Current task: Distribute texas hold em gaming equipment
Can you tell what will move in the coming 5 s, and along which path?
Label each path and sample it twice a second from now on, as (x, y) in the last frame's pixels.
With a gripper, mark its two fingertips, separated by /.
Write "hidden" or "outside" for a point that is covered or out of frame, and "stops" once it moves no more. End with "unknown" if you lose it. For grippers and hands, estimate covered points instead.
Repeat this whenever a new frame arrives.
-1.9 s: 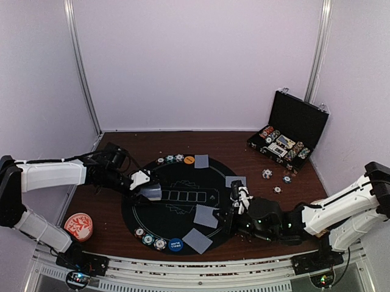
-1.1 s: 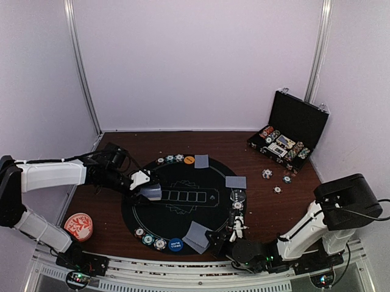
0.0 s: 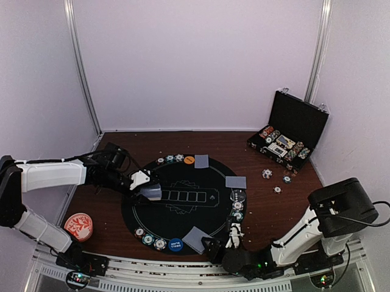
blue-backed playing card: (151, 190) (151, 190) (151, 190) (151, 190) (150, 191) (149, 191) (149, 192) (150, 192) (154, 192) (162, 191) (179, 178)
right gripper: (202, 239)/(203, 242) (204, 239)/(207, 251) (186, 211)/(188, 224) (168, 183)/(170, 196) (162, 181)/(164, 192) (155, 175)/(158, 185) (149, 184)/(153, 192) (150, 189)/(153, 194) (155, 188)/(157, 191) (163, 185)/(164, 188) (178, 174)/(179, 177)

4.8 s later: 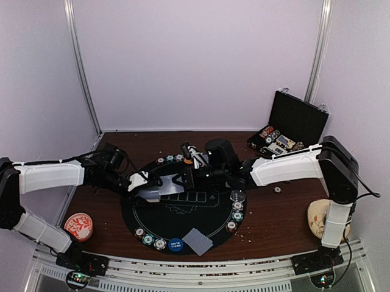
blue-backed playing card: (171, 184) (187, 170) (203, 156) (204, 158) (202, 161) (202, 161) hidden hidden hidden hidden hidden
right gripper: (172, 179)/(173, 182) (185, 168)/(187, 170) (199, 157)/(200, 159) (201, 157)/(203, 160) (199, 159)/(200, 162) (197, 159)/(199, 162) (196, 160)/(198, 163) (196, 160)/(198, 165) (196, 161)/(198, 166) (196, 162)/(197, 168) (195, 163)/(196, 170)

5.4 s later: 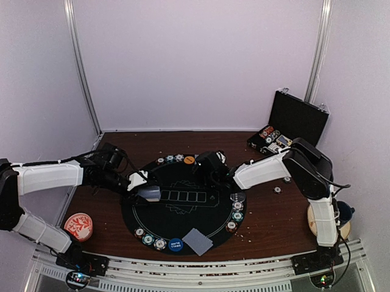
right gripper: (194, 164)/(196, 171) (192, 163)/(194, 171) (194, 160)/(197, 168) (194, 159)/(196, 168) (188, 161)/(190, 169) (185, 162)/(187, 169) (186, 161)/(188, 169) (190, 160)/(191, 169) (185, 165)/(185, 173) (169, 173)/(171, 182) (153, 181)/(157, 191)

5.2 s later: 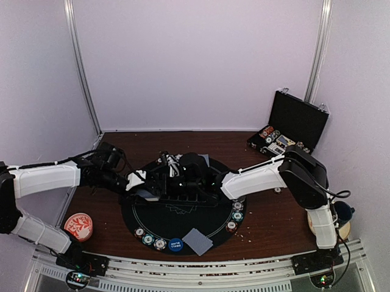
blue-backed playing card: (147, 192) (151, 192) (157, 193) (166, 192) (197, 180) (221, 175) (230, 177) (236, 179) stops
right gripper: (145, 186)/(150, 195) (149, 188)/(152, 193) (155, 189)/(157, 192) (166, 186)/(167, 189) (198, 175)/(199, 177) (223, 169)/(224, 172) (232, 172)/(233, 174) (238, 174)/(240, 176) stops

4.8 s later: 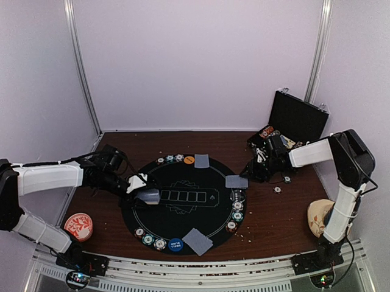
deck of blue-backed cards: (147, 196) (147, 196) (147, 196) (147, 196) (147, 196) (147, 195) (147, 195) (147, 195) (147, 195) (146, 193) (136, 181)
blue-backed playing card: (148, 195) (148, 195) (148, 195) (148, 195) (148, 194) (148, 194) (148, 194) (148, 193) (155, 192) (167, 188) hidden
left gripper: (154, 187)/(147, 205) (154, 187)/(147, 205) (154, 187)/(147, 205) (154, 187)/(147, 205) (154, 186)/(147, 205) (154, 186)/(147, 204) (154, 186)/(147, 204) (154, 186)/(147, 204) (154, 186)/(147, 204) (153, 184)/(146, 202) (142, 172)/(137, 191)
right gripper: (240, 173)/(242, 177) (240, 173)/(241, 178) (240, 172)/(240, 179) (225, 174)/(225, 181) (198, 178)/(201, 185) (172, 181)/(176, 189) (152, 186)/(157, 194) (148, 190)/(151, 195) (156, 190)/(157, 192) (169, 184)/(171, 186) (175, 170)/(176, 172)

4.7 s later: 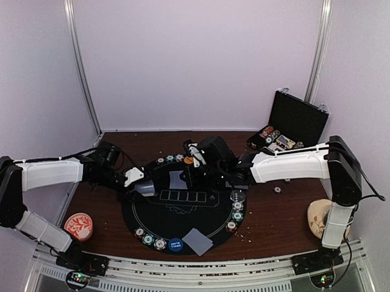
deck of blue-backed cards: (144, 188) (130, 175) (116, 173) (117, 174) (117, 174) (117, 175) (117, 175) (121, 177) (125, 185) (127, 194) (127, 197)
blue-backed playing card: (179, 179) hidden hidden hidden hidden hidden hidden (155, 190) (155, 190) hidden hidden
left gripper: (150, 179)/(144, 197) (135, 166)/(131, 185) (120, 163)/(118, 184) (121, 164)/(119, 184) (121, 164)/(119, 185) (121, 164)/(119, 185) (122, 164)/(120, 185) (125, 166)/(122, 187) (131, 175)/(126, 194) (134, 185)/(127, 203) (134, 189)/(126, 206)
right gripper: (180, 176)/(181, 178) (171, 164)/(172, 167) (147, 176)/(148, 179) (144, 188)/(145, 191) (143, 189)/(145, 192) (143, 190)/(146, 194) (143, 190)/(147, 198) (139, 186)/(145, 197) (135, 183)/(139, 194) (131, 188)/(135, 197) (127, 193)/(131, 199)

